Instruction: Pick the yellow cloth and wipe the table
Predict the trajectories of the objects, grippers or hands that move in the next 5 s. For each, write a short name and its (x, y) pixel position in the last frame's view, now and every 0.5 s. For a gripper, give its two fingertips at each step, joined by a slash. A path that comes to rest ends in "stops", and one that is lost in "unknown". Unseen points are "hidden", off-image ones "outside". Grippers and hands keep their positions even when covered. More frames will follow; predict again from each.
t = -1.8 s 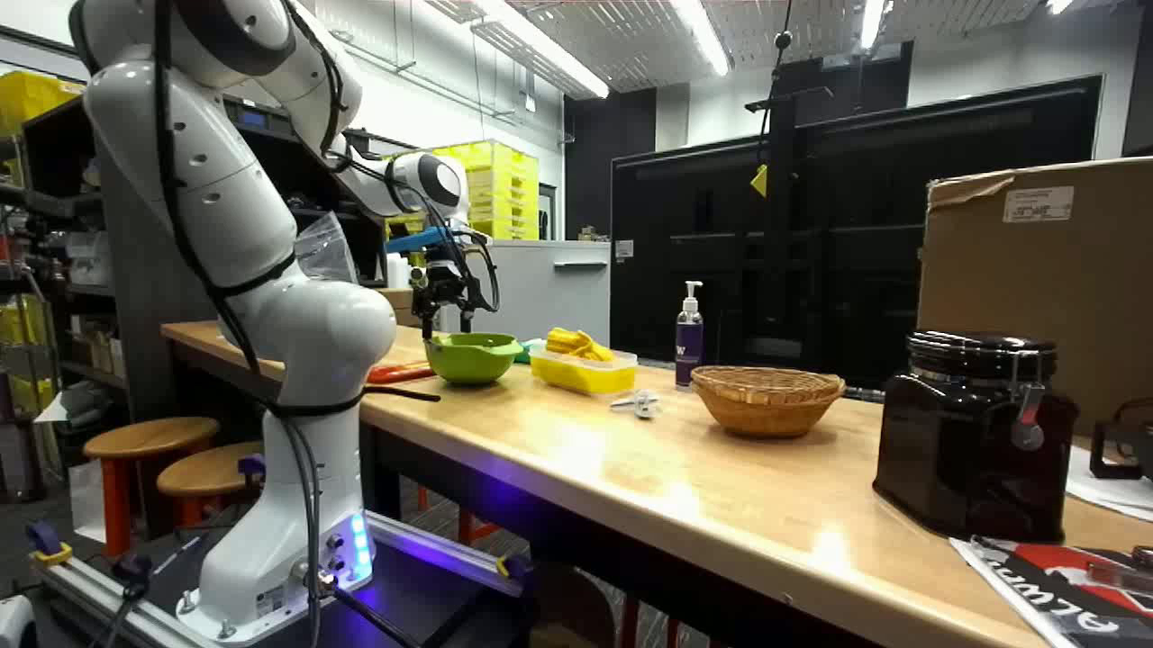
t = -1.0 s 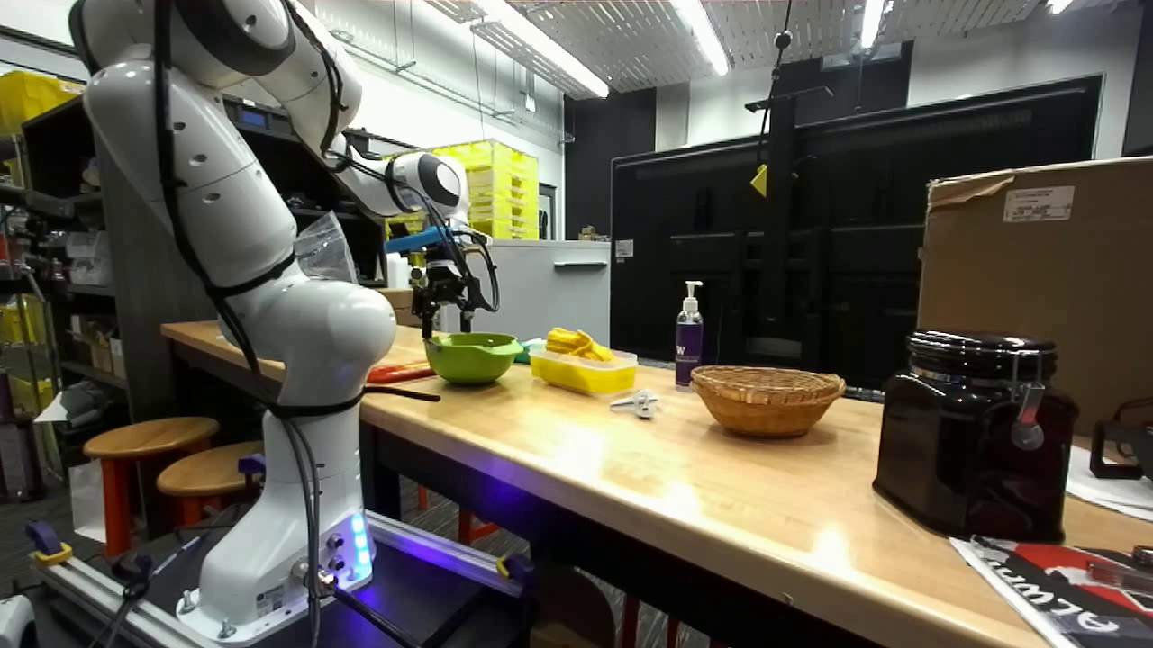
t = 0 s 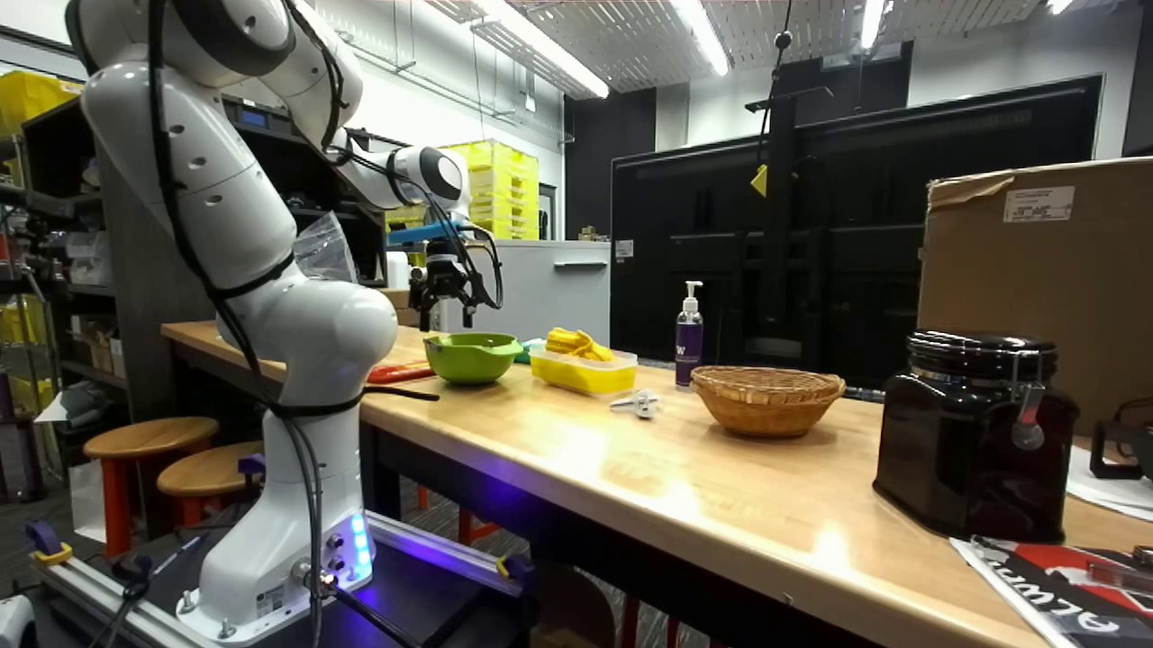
gripper: (466, 327)/(427, 331) (495, 308)/(450, 313) (520, 292)/(474, 298) (520, 292)/(474, 297) (526, 290)/(486, 296) (553, 296)/(517, 302) (570, 307)/(537, 311) (577, 323)/(544, 325) (581, 336)/(547, 337) (576, 350)/(547, 349) (566, 357)/(556, 357)

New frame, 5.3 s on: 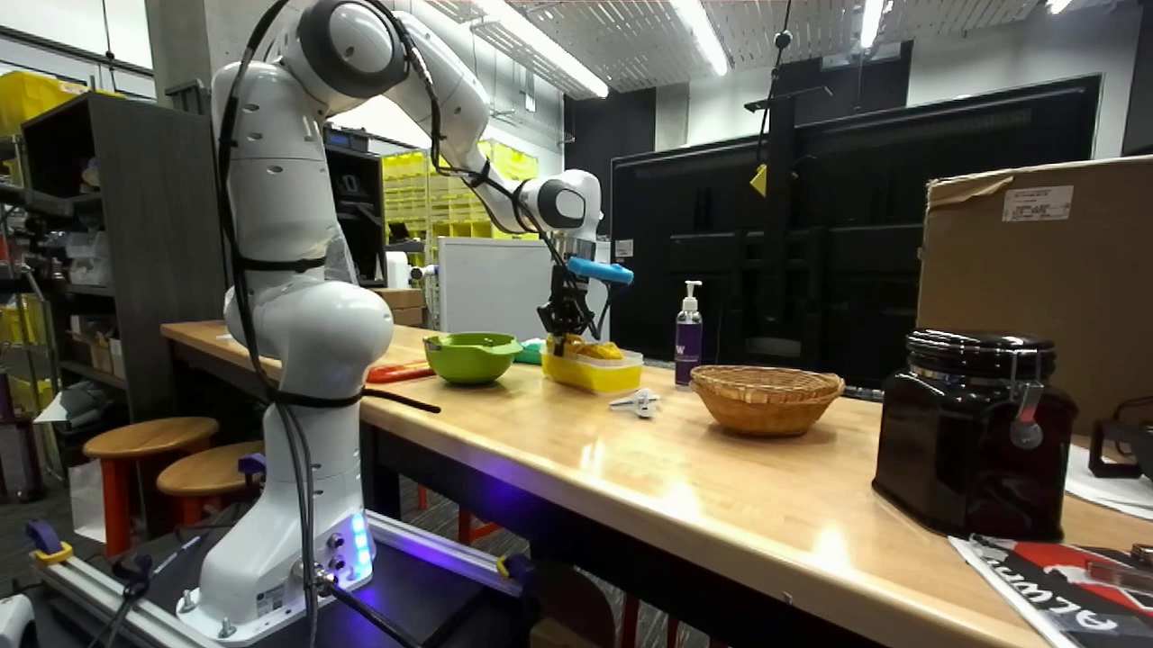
gripper: (563, 356)/(560, 356) (563, 350)/(560, 350) (560, 343)/(556, 343) (564, 342)/(546, 342) (571, 337)/(538, 337) (569, 342)/(537, 342) (560, 353)/(546, 353) (555, 352)/(552, 352) (560, 351)/(547, 351) (571, 338)/(542, 338) (576, 335)/(545, 335)

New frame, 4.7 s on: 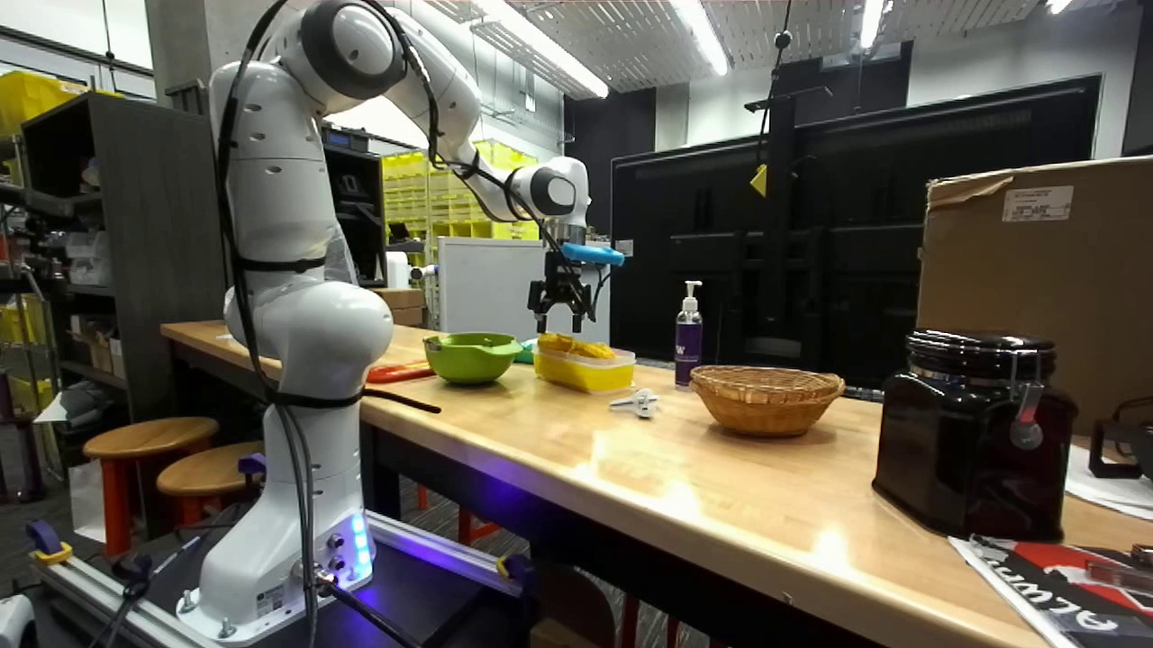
yellow knitted cloth: (575, 347) (575, 347) (577, 347) (580, 347) (580, 345) (578, 336) (568, 328) (556, 320) (544, 312) (528, 329) (511, 356)
gripper: (574, 333)/(543, 333) (576, 339)/(545, 339) (573, 348)/(552, 348) (565, 349)/(562, 349) (565, 344)/(564, 344) (565, 325)/(563, 325) (561, 300)/(559, 300) (553, 275)/(551, 275) (536, 266)/(533, 265) (522, 286)/(519, 286) (510, 312)/(507, 311)

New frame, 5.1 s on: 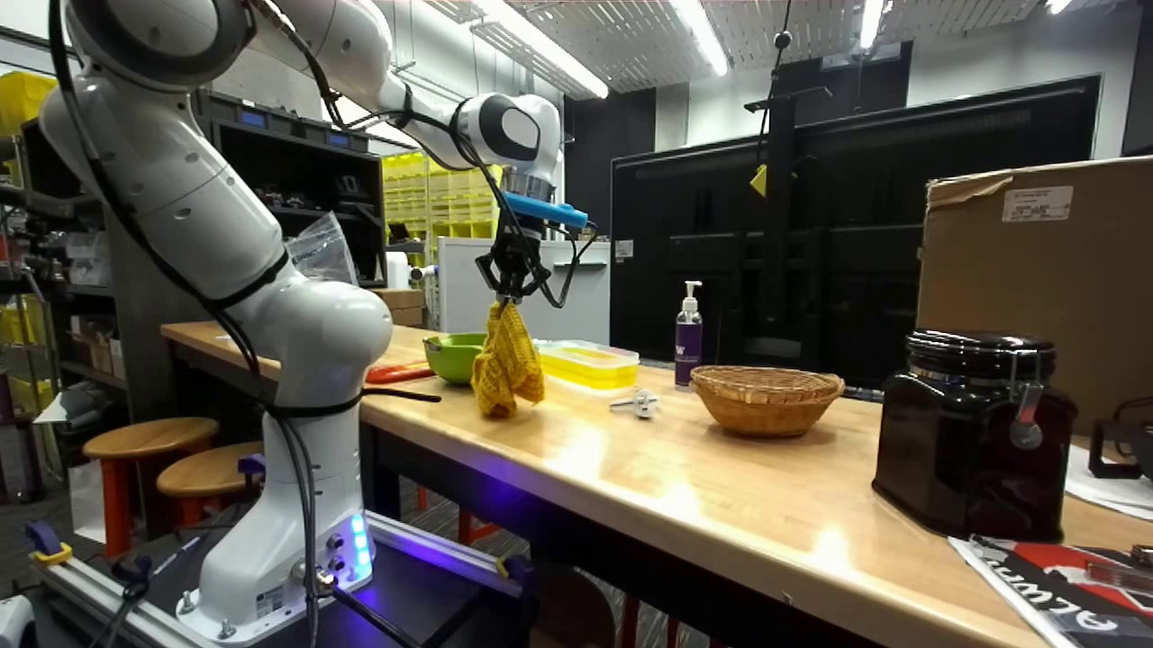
yellow knitted cloth: (506, 364) (506, 380) (506, 389) (521, 384) (523, 391) (528, 392) (537, 395) (550, 404) (552, 408) (535, 407) (513, 402)
gripper: (508, 319)/(505, 319) (512, 344)/(509, 344) (516, 359)/(513, 360) (534, 356)/(531, 356) (544, 378)/(542, 378) (553, 393)/(551, 394) (565, 397)/(562, 398) (583, 407)/(580, 408) (585, 411)/(582, 411) (569, 411)/(566, 411) (548, 407)/(545, 407)

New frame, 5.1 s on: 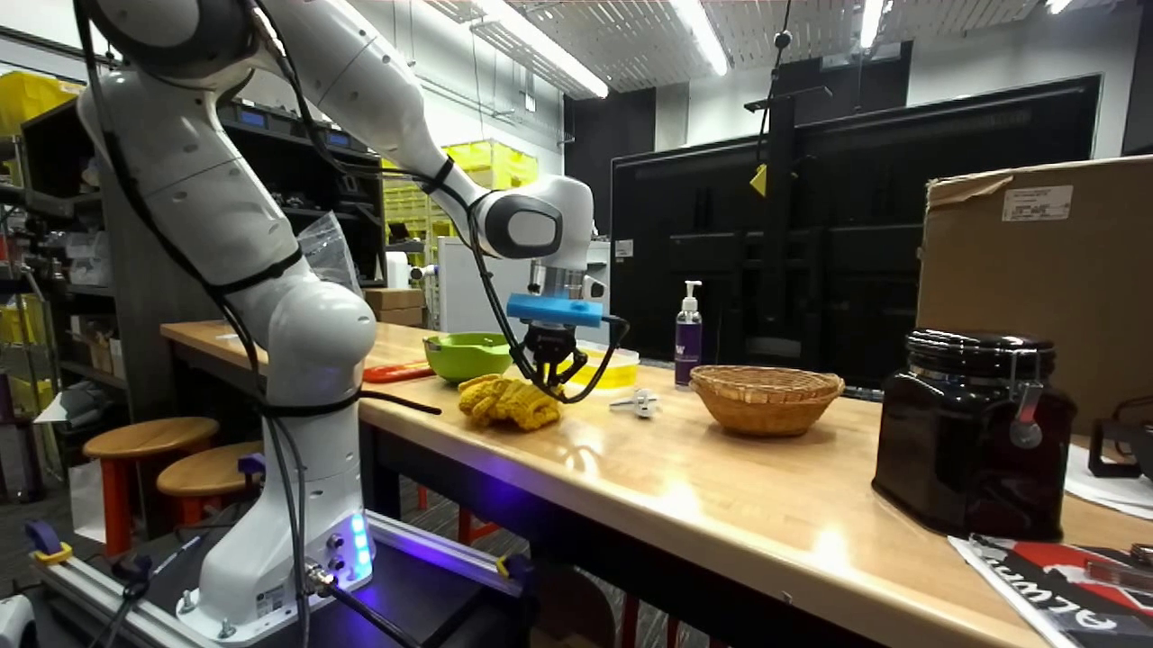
yellow knitted cloth: (510, 401) (490, 393) (483, 392) (478, 391) (488, 395) (500, 401) (511, 406) stops
gripper: (545, 406)/(542, 406) (523, 396)/(520, 395) (506, 388)/(504, 387) (510, 391)/(508, 391) (532, 398)/(529, 397) (547, 395)/(543, 395) (549, 387)/(545, 387) (561, 362)/(533, 364) (563, 322)/(517, 328) (543, 297)/(508, 304) (538, 280)/(514, 287)

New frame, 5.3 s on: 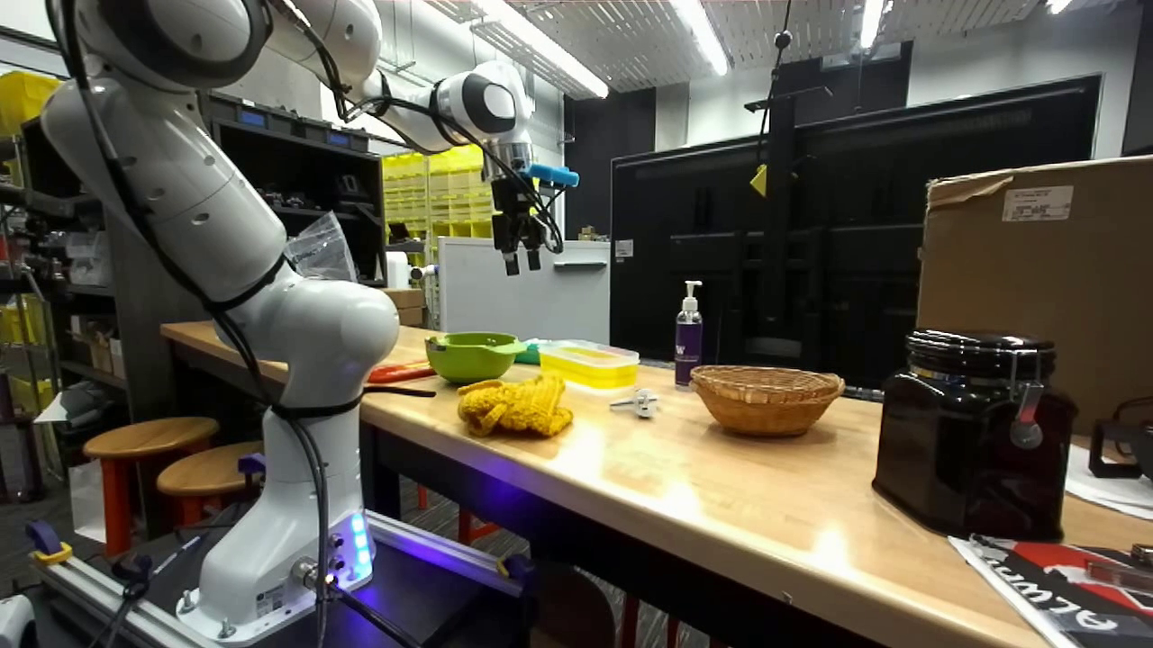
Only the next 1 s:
gripper: (534, 270)/(515, 274) (527, 251)/(516, 253) (512, 233)/(509, 228)

